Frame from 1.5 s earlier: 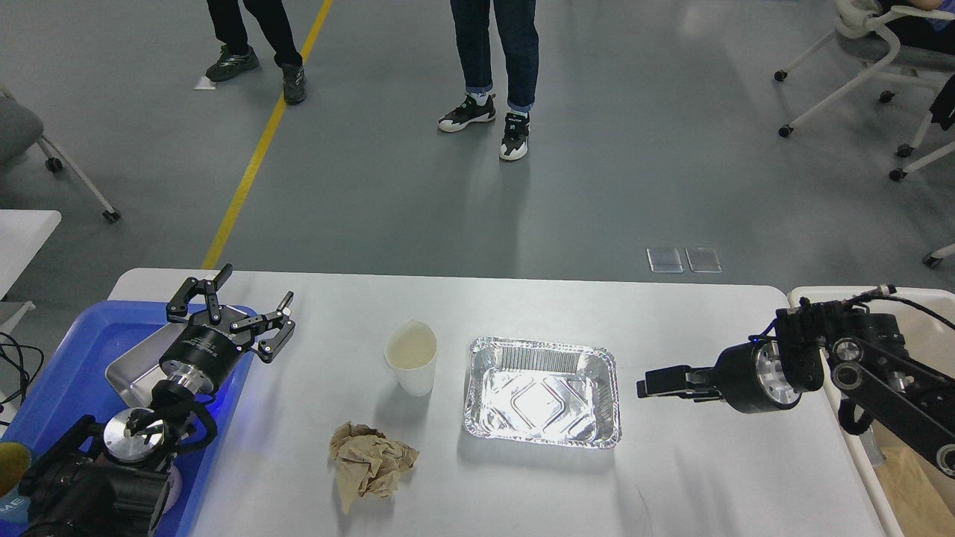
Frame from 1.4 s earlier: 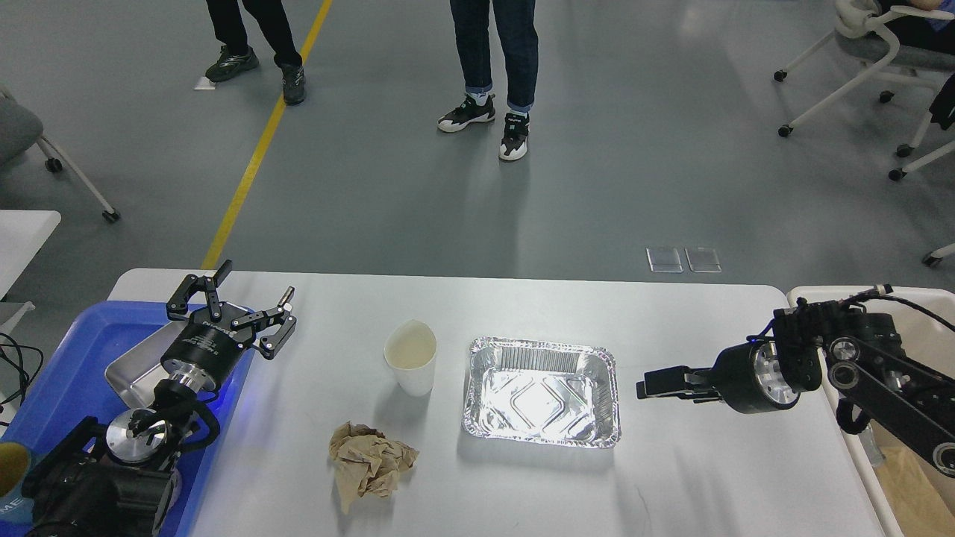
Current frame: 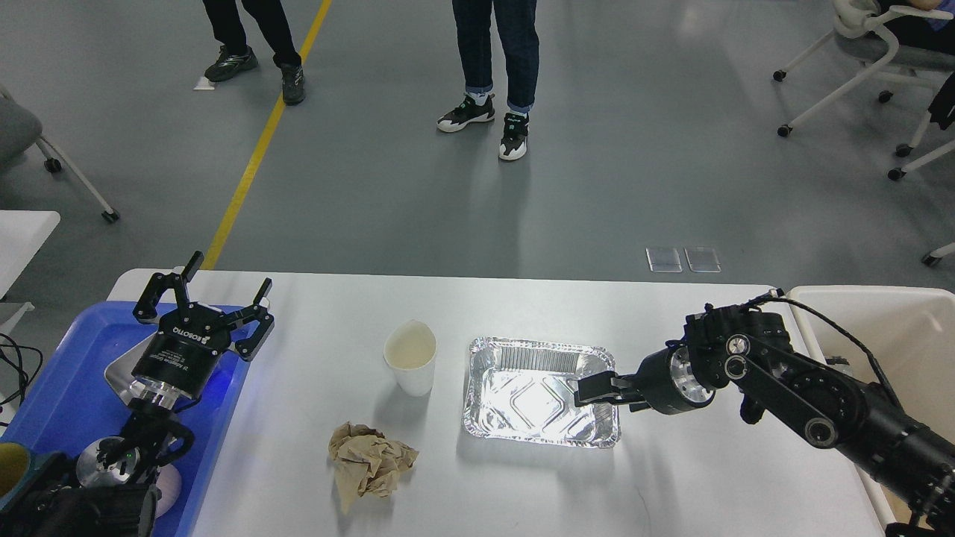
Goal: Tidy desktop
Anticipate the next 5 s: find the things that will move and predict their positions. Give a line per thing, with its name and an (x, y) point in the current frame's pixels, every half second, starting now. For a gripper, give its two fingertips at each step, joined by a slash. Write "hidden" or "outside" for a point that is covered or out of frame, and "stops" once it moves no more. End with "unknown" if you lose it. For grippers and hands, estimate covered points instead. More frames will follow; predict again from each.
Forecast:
aluminium foil tray: (542, 392) (542, 392) (542, 392) (540, 394) (537, 392) (560, 373) (586, 353) (574, 357) (569, 366) stops
robot's left gripper: (210, 255)/(272, 280) (209, 271)/(269, 296) (204, 278)/(265, 303) (200, 280)/(261, 305) (187, 285)/(248, 310) (185, 281)/(247, 306) (184, 282)/(245, 307) (180, 277)/(242, 302) (143, 255)/(212, 276) (140, 251)/(207, 278) (113, 233)/(182, 263)
robot's right gripper: (571, 397)/(621, 401) (576, 394)/(627, 400) (565, 393)/(613, 400) (600, 400)/(600, 400) (596, 400)/(596, 400) (624, 364)/(624, 364) (647, 356)/(647, 356) (632, 362)/(632, 362) (631, 375)/(631, 375) (629, 376)/(629, 376) (637, 376)/(637, 376)

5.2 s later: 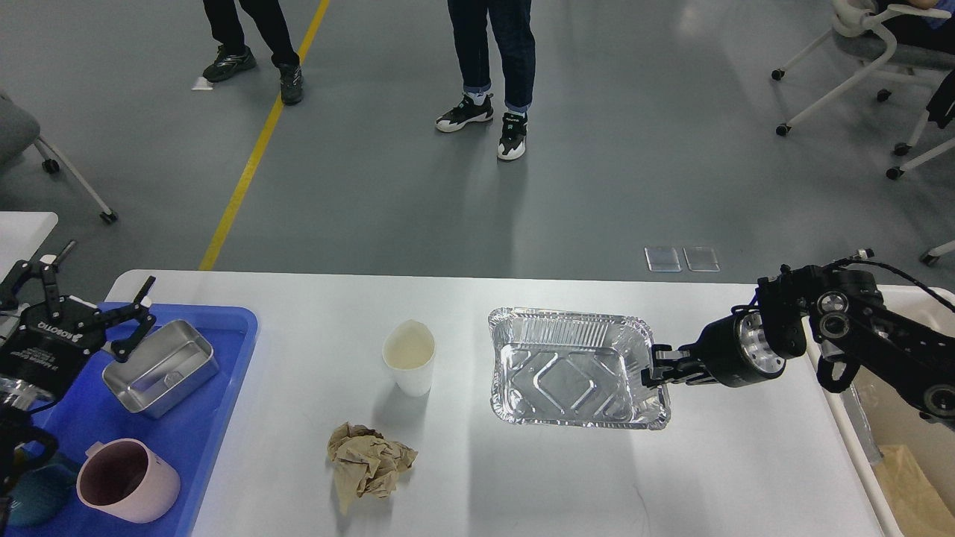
aluminium foil tray: (577, 368) (575, 361) (568, 328) (570, 303) (581, 299) (592, 297) (590, 294) (594, 290) (608, 278) (622, 267) (619, 270)
robot's left gripper: (82, 245)/(152, 279) (11, 345)/(25, 411) outside outside (132, 136)/(119, 194) (124, 140)/(128, 203) outside/(12, 142) (46, 176)/(52, 232) (16, 195)/outside outside outside
robot's right gripper: (639, 374)/(639, 374) (635, 366)/(635, 366) (629, 332)/(629, 332) (632, 309)/(632, 309) (646, 307)/(646, 307) (655, 307)/(655, 307) (652, 305)/(652, 305) (655, 299)/(655, 299) (677, 284)/(677, 284) stops

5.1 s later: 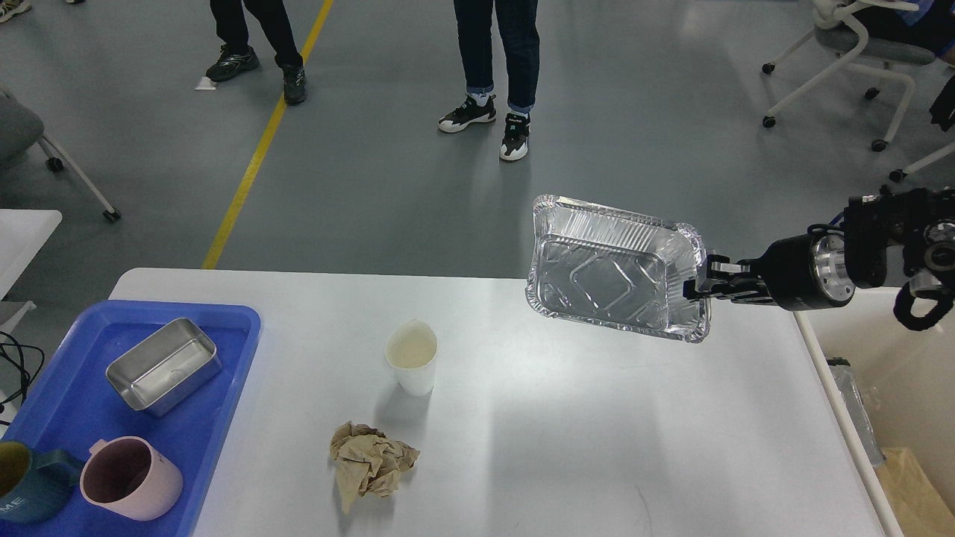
aluminium foil tray: (618, 270) (618, 274) (621, 283) (619, 286) (626, 291) (630, 290) (637, 290) (638, 294) (635, 313) (594, 340) (549, 366)
white paper cup: (412, 358) (412, 358) (412, 358) (412, 358) (412, 358) (410, 358) (401, 356) (361, 332) (299, 233) (335, 174) (401, 127)
robot's left gripper: outside (162, 176)/(117, 213) (282, 246)/(226, 270) (351, 297)/(298, 322) (388, 334)/(334, 356) (382, 349)/(348, 363) (368, 362)/(367, 363) (332, 337)/(332, 337) (256, 235)/(256, 235) (262, 155)/(260, 156) (377, 146)/(375, 148)
robot's right gripper: (681, 285)/(681, 285) (680, 293)/(680, 293) (682, 300)/(682, 300) (681, 302)/(681, 302) (686, 306)/(686, 306) (692, 305)/(692, 305) (700, 305)/(700, 305) (700, 310)/(700, 310) (695, 329)/(695, 329) (643, 353)/(643, 353) (608, 368)/(608, 368)

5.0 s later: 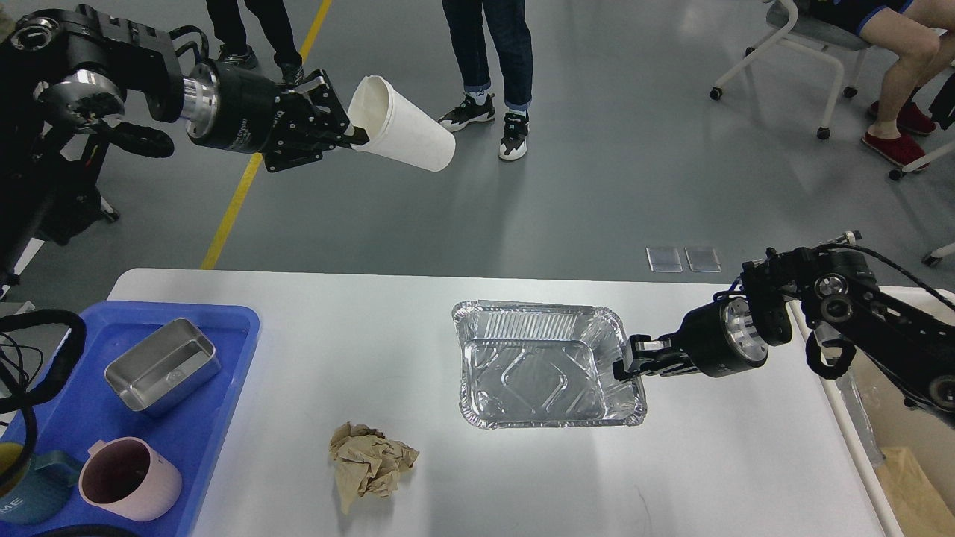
aluminium foil tray: (549, 365) (552, 368) (550, 365) (553, 358) (551, 353) (552, 352) (559, 344) (575, 332) (580, 322) (587, 308) (586, 290)
white paper cup: (400, 125) (484, 220) (554, 255) (567, 313) (563, 335) (587, 343) (596, 339) (612, 329) (617, 320) (624, 306) (622, 292)
robot's left gripper: (375, 144)/(373, 147) (460, 218)/(457, 220) (527, 255)/(523, 257) (536, 314)/(532, 315) (546, 321)/(514, 328) (550, 275)/(490, 296) (430, 188)/(384, 229) (317, 39)/(329, 111) (120, 27)/(194, 86) (164, 154)/(209, 207) (40, 241)/(37, 305)
robot's right gripper: (609, 368)/(609, 368) (615, 368)/(615, 368) (611, 366)/(611, 366) (614, 356)/(614, 356) (611, 353)/(611, 353) (614, 351)/(614, 351) (620, 346)/(620, 346) (637, 336)/(637, 336) (642, 332)/(642, 332) (650, 316)/(650, 316) (647, 297)/(647, 297)

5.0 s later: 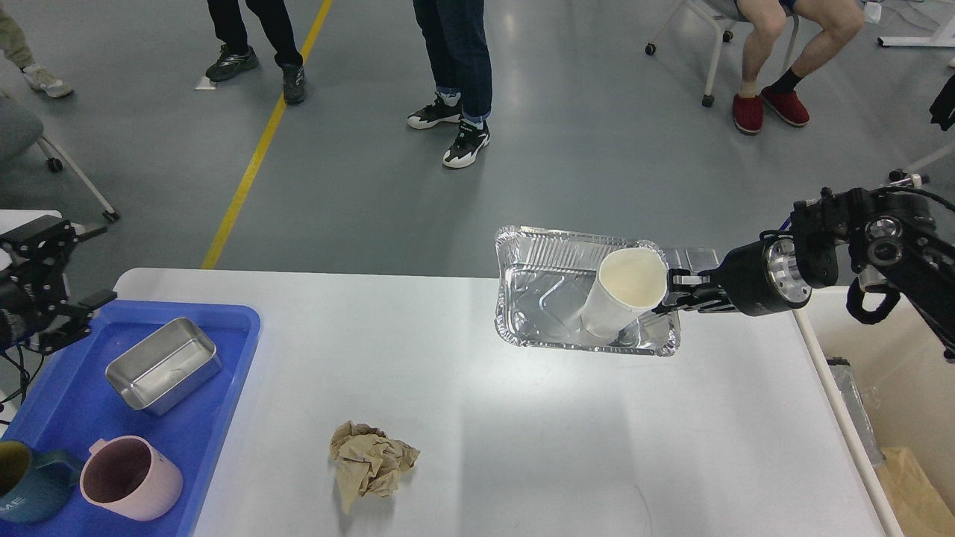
aluminium foil tray: (586, 291) (582, 280) (576, 278) (582, 277) (589, 277) (592, 279) (594, 284) (597, 289) (603, 292) (605, 298) (607, 307)
white paper cup: (622, 292) (621, 282) (615, 280) (620, 281) (628, 283) (631, 287) (631, 291) (634, 297) (640, 300) (642, 307) (643, 315)
crumpled brown paper: (370, 464) (370, 464) (370, 464) (370, 464) (370, 464) (370, 464) (370, 464) (370, 464) (366, 464) (337, 435) (291, 338)
robot's left gripper: (52, 239)/(53, 302) outside outside (37, 247)/outside (185, 301)/(115, 324) (314, 401)/(250, 404) (353, 455)/(292, 451) (374, 446)/(314, 445) (381, 467)/(354, 467) (339, 441)/(339, 441) (281, 323)/(281, 323)
robot's right gripper: (648, 297)/(648, 297) (645, 289)/(645, 289) (640, 286)/(640, 286) (644, 286)/(644, 286) (653, 286)/(653, 286) (655, 287)/(655, 287) (656, 293)/(656, 293) (661, 297)/(661, 297) (666, 301)/(666, 301) (667, 307)/(667, 307) (668, 319)/(668, 319)

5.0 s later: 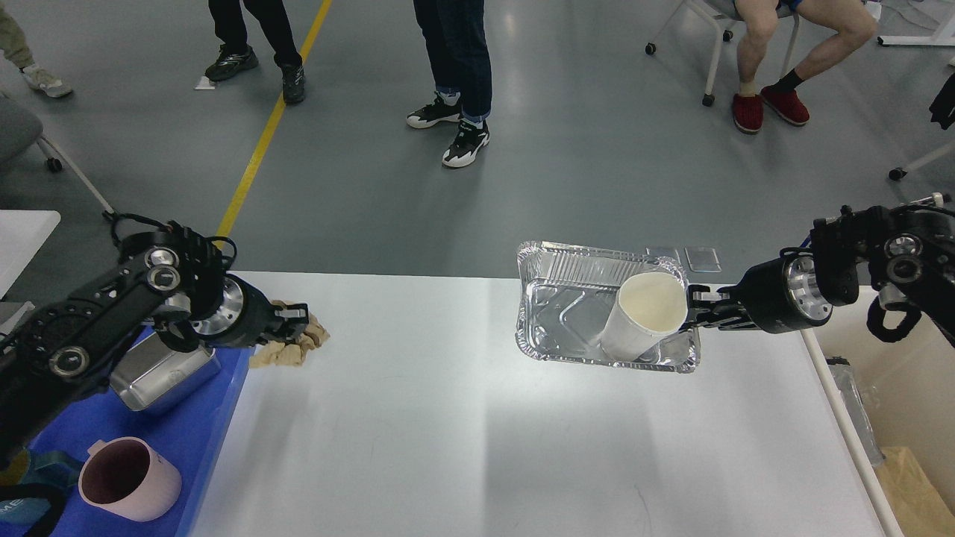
aluminium foil tray: (607, 307) (577, 333) (540, 342) (533, 341) (528, 340) (530, 334) (533, 334) (549, 331) (564, 328) stops
white paper cup: (643, 315) (615, 341) (577, 349) (569, 346) (564, 344) (567, 337) (571, 338) (586, 334) (602, 334) stops
crumpled brown paper: (289, 336) (270, 208) (374, 216) (460, 258) (517, 295) (482, 299) (480, 284) (510, 319) (539, 319) (539, 323) (540, 327)
robot's left gripper: (279, 319)/(279, 319) (271, 191)/(270, 192) (384, 219)/(382, 220) (503, 250)/(500, 250) (518, 298)/(513, 298) (498, 288)/(447, 300) (478, 263)/(425, 288) (532, 271)/(480, 303) (522, 186)/(482, 237) outside/(418, 77) outside
robot's right gripper: (668, 319)/(668, 319) (627, 346)/(627, 346) (601, 351)/(601, 351) (588, 351)/(588, 351) (589, 344)/(589, 344) (592, 343)/(592, 343) (595, 342)/(595, 342) (611, 337)/(611, 337) (624, 333)/(624, 333) stops

